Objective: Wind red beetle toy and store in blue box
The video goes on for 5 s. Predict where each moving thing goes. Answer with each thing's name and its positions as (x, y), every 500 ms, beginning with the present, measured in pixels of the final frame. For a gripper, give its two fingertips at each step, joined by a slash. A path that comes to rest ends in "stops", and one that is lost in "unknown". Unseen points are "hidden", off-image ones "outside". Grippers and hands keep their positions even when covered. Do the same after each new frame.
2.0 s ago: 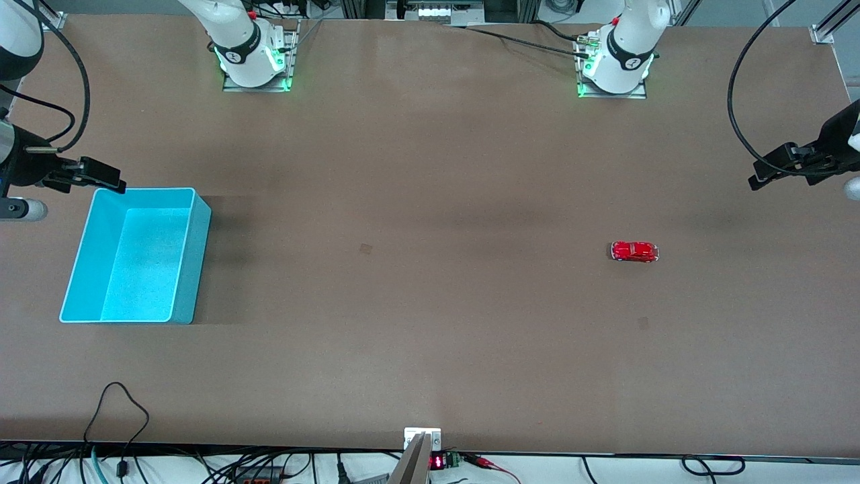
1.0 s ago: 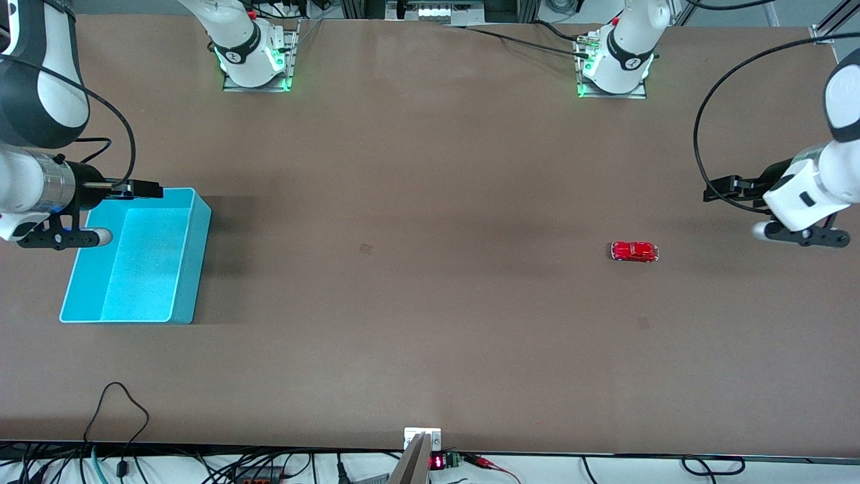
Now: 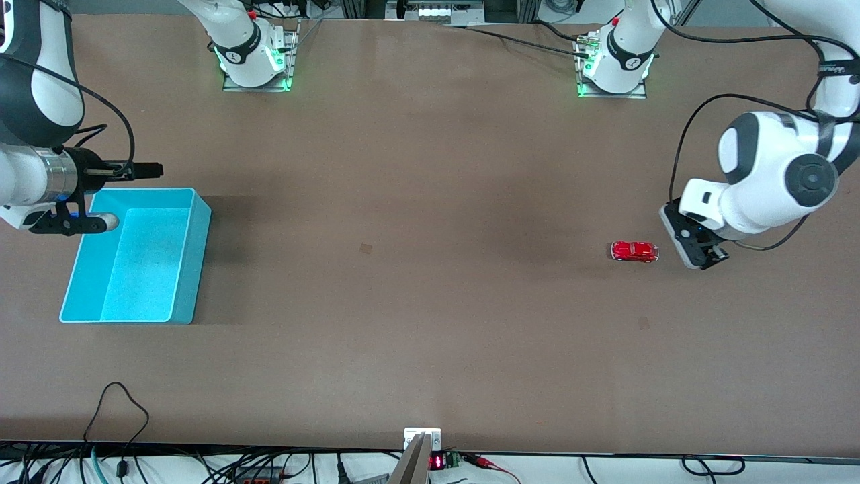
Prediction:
red beetle toy car: (634, 251) (634, 251) (634, 251) (634, 251) (634, 251) (635, 250) (641, 250) (654, 250) (650, 248) (643, 244) (599, 238)
robot's left gripper: (667, 222)/(686, 258) (653, 226)/(663, 261) (643, 230)/(650, 265) (637, 229)/(642, 262) (637, 232)/(641, 259) (639, 242)/(641, 257) (639, 242)/(641, 257) (655, 242)/(658, 257) (692, 240)/(694, 255) (713, 236)/(716, 257) (738, 229)/(740, 267)
robot's right gripper: (115, 170)/(159, 169) (101, 160)/(146, 162) (82, 198)/(127, 200) (96, 236)/(144, 234) (124, 242)/(172, 237) (127, 243)/(176, 237) (133, 246)/(181, 240) (129, 247)/(176, 243) (116, 248)/(164, 245) (118, 248)/(165, 245) (121, 259)/(168, 256)

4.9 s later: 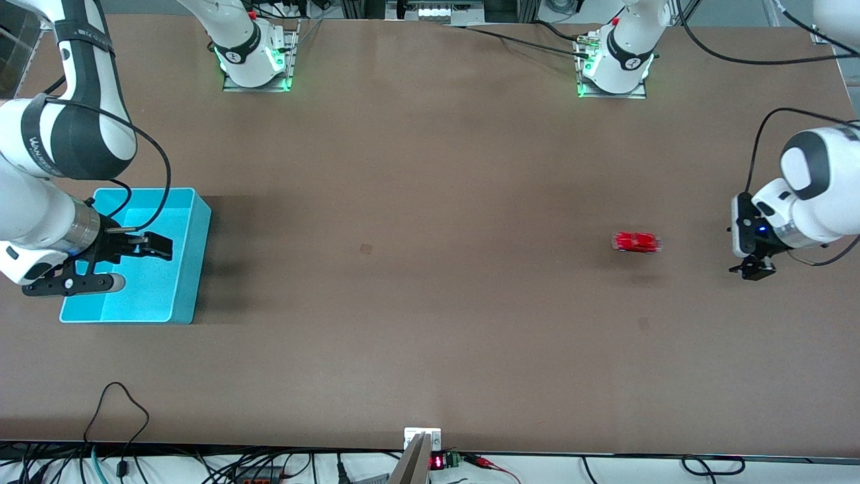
red beetle toy car: (637, 242) (457, 225) (288, 207) (234, 201) (235, 202) (235, 202) (235, 202) (235, 202) (235, 202) (235, 203) (239, 214)
robot's left gripper: (730, 232)/(732, 269) (730, 230)/(741, 269) (712, 238)/(744, 270) (727, 243)/(772, 257) (757, 240)/(810, 245) (768, 206)/(822, 205) (760, 194)/(813, 192) (758, 199)/(809, 197) (755, 195)/(807, 193) (752, 180)/(804, 177) (752, 179)/(804, 177)
robot's right gripper: (120, 258)/(167, 255) (125, 258)/(171, 255) (124, 249)/(168, 248) (156, 213)/(196, 206) (174, 202)/(207, 183) (200, 210)/(218, 178) (221, 210)/(231, 179) (229, 210)/(237, 178) (232, 211)/(241, 180) (237, 209)/(242, 192) (235, 215)/(241, 199)

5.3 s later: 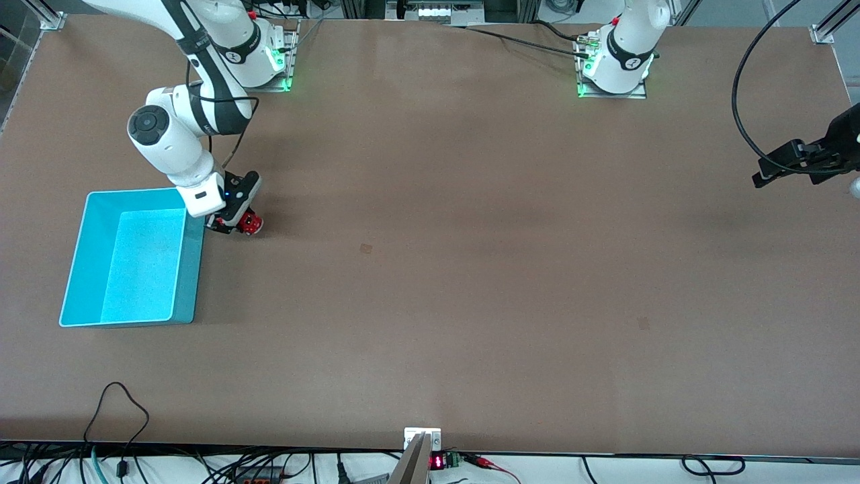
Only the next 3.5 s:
red beetle toy car: (241, 221) (213, 235) (164, 235) (138, 226) (150, 222) (158, 223) stops
robot's right gripper: (239, 230)/(248, 215) (216, 245)/(234, 234) (146, 242)/(166, 238) (125, 231)/(144, 232) (144, 224)/(160, 226) (136, 224)/(164, 227) (91, 224)/(129, 228) (41, 194)/(89, 196)

